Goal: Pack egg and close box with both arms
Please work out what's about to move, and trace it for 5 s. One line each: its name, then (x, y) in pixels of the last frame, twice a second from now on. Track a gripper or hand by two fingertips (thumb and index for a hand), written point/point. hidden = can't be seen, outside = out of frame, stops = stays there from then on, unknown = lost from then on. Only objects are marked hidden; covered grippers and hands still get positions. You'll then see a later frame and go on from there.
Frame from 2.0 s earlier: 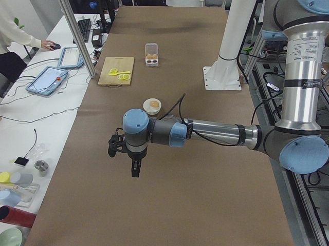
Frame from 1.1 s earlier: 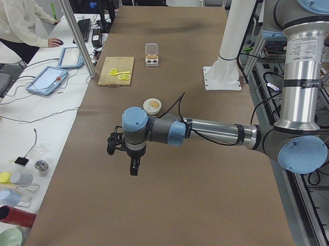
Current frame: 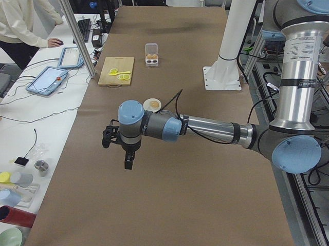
robot's left gripper: (129, 167)/(133, 149) (127, 157)/(132, 141) (134, 132)/(137, 117) (141, 115)/(142, 103) (147, 106)/(148, 95) (147, 104)/(148, 94) (147, 106)/(148, 96) (146, 108)/(149, 98) (148, 105)/(151, 96) (149, 107)/(151, 100) (150, 108)/(153, 100)

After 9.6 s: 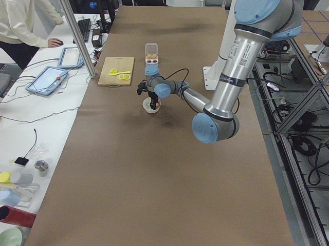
brown egg: (156, 106) (156, 105) (156, 105) (155, 103) (153, 98) (151, 91) (150, 81) (149, 73) (149, 69) (149, 65) (148, 61)
hand on the left: (58, 40)/(63, 43) (58, 40)/(63, 43) (58, 40)/(63, 43) (58, 40)/(63, 43) (66, 33)/(71, 35) (71, 28)/(75, 30) (66, 31)/(70, 33) (62, 34)/(66, 37) (60, 38)/(64, 41) (60, 41)/(64, 43) (61, 41)/(66, 44)
robot's left gripper: (155, 110)/(157, 104) (154, 109)/(156, 103) (154, 109)/(156, 104) (153, 107)/(155, 102) (150, 104)/(152, 99) (148, 95)/(149, 90) (149, 84)/(148, 79) (151, 77)/(150, 72) (151, 74)/(150, 69) (149, 66)/(148, 61) (148, 63)/(147, 58)

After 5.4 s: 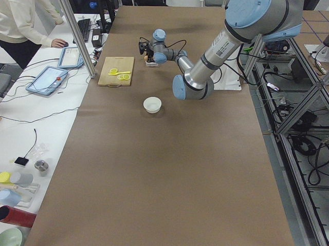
hand on the left: (63, 42)/(67, 44) (68, 34)/(73, 36) (73, 28)/(78, 30) (77, 25)/(81, 28) (80, 23)/(85, 25) (81, 23)/(86, 25) (74, 31)/(78, 33) (66, 39)/(71, 41) (65, 39)/(69, 42) (67, 36)/(71, 38) (69, 32)/(72, 35)
robot's left gripper: (148, 62)/(147, 57) (149, 59)/(148, 54) (149, 59)/(149, 53) (150, 58)/(149, 53) (151, 58)/(150, 53) (151, 59)/(150, 54) (152, 59)/(151, 54) (152, 59)/(152, 54) (152, 59)/(151, 54) (152, 60)/(151, 51) (151, 58)/(150, 48)

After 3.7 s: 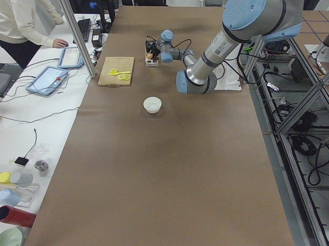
hand on the left: (64, 42)/(68, 44) (66, 38)/(69, 41) (68, 35)/(71, 37) (70, 31)/(73, 34) (72, 33)/(75, 35) (72, 33)/(76, 35) (72, 34)/(76, 36) (72, 34)/(76, 36) (72, 34)/(76, 36) (72, 34)/(76, 36) (69, 34)/(72, 36)
robot's left gripper: (152, 60)/(151, 54) (152, 59)/(151, 54) (152, 60)/(151, 50) (150, 60)/(149, 49) (148, 69)/(148, 59) (147, 70)/(147, 59) (144, 74)/(144, 62) (142, 76)/(143, 64) (142, 76)/(142, 65) stops
robot's right gripper: (165, 3)/(166, 1) (165, 4)/(166, 1) (165, 4)/(166, 1) (165, 4)/(166, 1) (161, 5)/(162, 3) (156, 15)/(156, 13) (152, 30)/(152, 30) (151, 38)/(151, 38) (153, 45)/(153, 45) (153, 49)/(153, 49) (153, 54)/(153, 54)

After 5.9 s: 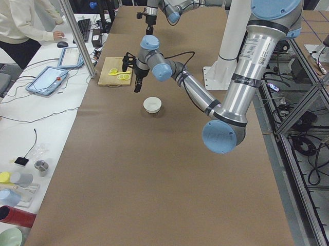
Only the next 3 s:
hand on the left: (61, 34)/(65, 36) (57, 40)/(58, 44) (53, 47)/(51, 51) (51, 49)/(49, 53) (52, 48)/(50, 53) (57, 45)/(57, 49) (63, 42)/(67, 45)
robot's left gripper: (136, 91)/(137, 80) (133, 107)/(136, 95) (126, 131)/(132, 118) (127, 163)/(133, 146) (136, 179)/(139, 161) (137, 182)/(140, 164) (137, 182)/(140, 164)
robot's right gripper: (149, 44)/(149, 43) (144, 27)/(144, 23) (154, 10)/(152, 5) (163, 6)/(162, 2) stops

